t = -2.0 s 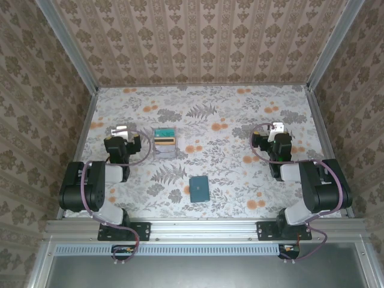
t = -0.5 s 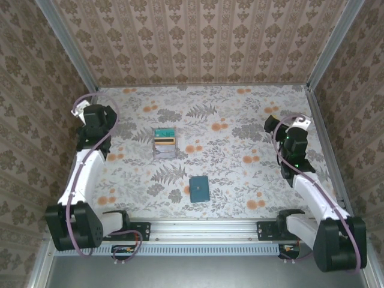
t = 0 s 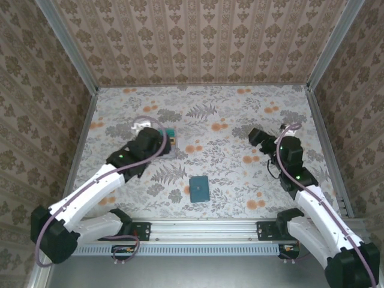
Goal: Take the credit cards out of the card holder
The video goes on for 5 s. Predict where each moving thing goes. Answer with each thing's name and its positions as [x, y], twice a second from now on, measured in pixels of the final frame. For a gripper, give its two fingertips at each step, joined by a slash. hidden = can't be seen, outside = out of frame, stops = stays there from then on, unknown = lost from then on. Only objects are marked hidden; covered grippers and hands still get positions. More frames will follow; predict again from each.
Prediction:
robot's left gripper: [140, 143]/[163, 139] [172, 163]/[193, 167] [185, 185]/[196, 189] [194, 186]/[202, 189] [196, 189]/[199, 190] [195, 187]/[195, 187] [192, 184]/[192, 184] [195, 180]/[195, 180] stops
robot's right gripper: [254, 129]/[271, 137] [228, 159]/[246, 161] [225, 173]/[244, 172] [232, 174]/[252, 174] [233, 175]/[253, 175] [221, 180]/[238, 179] [207, 183]/[221, 181] [207, 183]/[217, 181] [199, 184]/[211, 182] [199, 186]/[212, 183] [204, 185]/[211, 183]

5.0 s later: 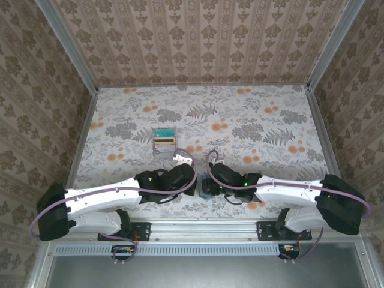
teal card holder: [205, 185] [203, 185] [202, 185] [203, 185] [202, 185] [201, 184] [200, 184] [198, 183] [195, 182] stops
robot's left gripper: [194, 180]/[194, 180] [190, 182]/[190, 182] [191, 182]/[191, 182] [191, 182]/[191, 182] [190, 181]/[190, 181] [188, 181]/[188, 181] [188, 182]/[188, 182] [188, 181]/[188, 181] [175, 181]/[176, 181] [165, 180]/[176, 179] [178, 175]/[187, 176]
robot's right gripper: [204, 185]/[211, 183] [205, 184]/[215, 182] [202, 187]/[214, 185] [197, 187]/[209, 185] [205, 183]/[212, 182] [205, 185]/[214, 183] [194, 188]/[205, 185] [204, 183]/[205, 183] [205, 180]/[205, 180] [202, 176]/[202, 176] [212, 177]/[212, 177]

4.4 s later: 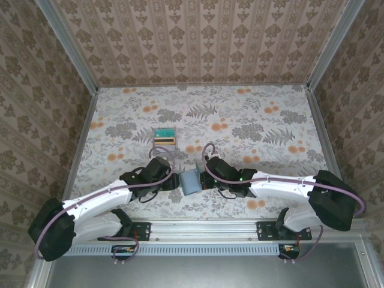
robot's left gripper: [165, 181]/[176, 180] [173, 175]/[183, 175] [184, 180]/[191, 180] [182, 183]/[189, 183] [184, 183]/[191, 183] [187, 183]/[198, 183] [190, 178]/[205, 179] [200, 177]/[209, 178] [202, 175]/[211, 176] [207, 178]/[213, 179] [203, 172]/[210, 173]
robot's right gripper: [202, 177]/[202, 177] [209, 176]/[209, 176] [215, 180]/[215, 180] [214, 181]/[214, 181] [213, 181]/[214, 181] [213, 181]/[214, 181] [214, 182]/[214, 182] [214, 182]/[215, 182] [216, 181]/[219, 181] [222, 179]/[226, 179] [221, 179]/[225, 180]

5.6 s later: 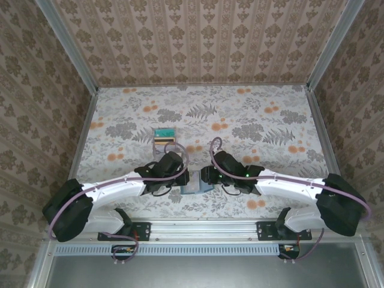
white credit card: [191, 182] [191, 182] [192, 182] [193, 181] [194, 181] [195, 181] [198, 179] [206, 174] [208, 167] [192, 153] [172, 145]
robot's left gripper: [187, 176]/[187, 176] [185, 181]/[185, 181] [185, 181]/[185, 181] [185, 181]/[185, 181] [185, 181]/[185, 181] [185, 181]/[185, 181] [185, 181]/[185, 181] [184, 181]/[184, 181] [176, 177]/[185, 177] [151, 170]/[172, 167] [133, 176]/[154, 173]
robot's right gripper: [202, 173]/[207, 173] [197, 183]/[201, 183] [198, 182]/[201, 182] [199, 182]/[200, 182] [203, 181]/[203, 181] [200, 181]/[205, 182] [201, 181]/[201, 181] [210, 180]/[211, 180] [215, 170]/[215, 170] [202, 157]/[202, 157] [171, 143]/[171, 143]

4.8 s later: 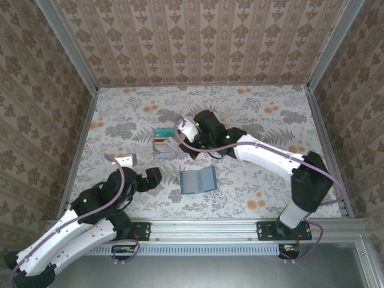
white credit card: [173, 145] [170, 146] [166, 148] stops
robot's left gripper: [137, 173]/[157, 170] [128, 179]/[149, 175] [125, 181]/[146, 176] [125, 182]/[146, 177] [130, 181]/[150, 177] [158, 176]/[171, 174] [178, 180]/[186, 179] [181, 181]/[187, 181] [180, 182]/[185, 182] [176, 184]/[182, 183] [176, 184]/[182, 184]
robot's right gripper: [180, 145]/[180, 145] [168, 145]/[168, 145] [167, 145]/[167, 144] [168, 150]/[169, 146] [173, 148]/[176, 141] [194, 157]/[200, 153] [216, 177]/[220, 176] [215, 179]/[215, 179] [214, 179]/[214, 179] stops

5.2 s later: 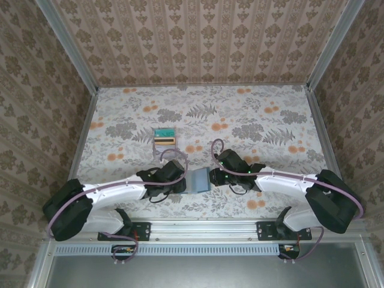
robot's left gripper: [176, 184]/[182, 184] [179, 182]/[186, 182] [179, 183]/[186, 182] [175, 185]/[182, 184] [178, 184]/[186, 184] [177, 183]/[195, 182] [179, 183]/[197, 184] [179, 183]/[199, 185] [171, 178]/[185, 177] [174, 181]/[178, 180] [174, 182]/[176, 182]
robot's right gripper: [211, 177]/[213, 176] [209, 180]/[211, 180] [210, 181]/[211, 181] [210, 181]/[211, 181] [210, 181]/[211, 181] [210, 182]/[211, 182] [209, 182]/[211, 182] [209, 182]/[212, 182] [206, 177]/[210, 176] [191, 177]/[193, 177] [190, 181]/[193, 182]

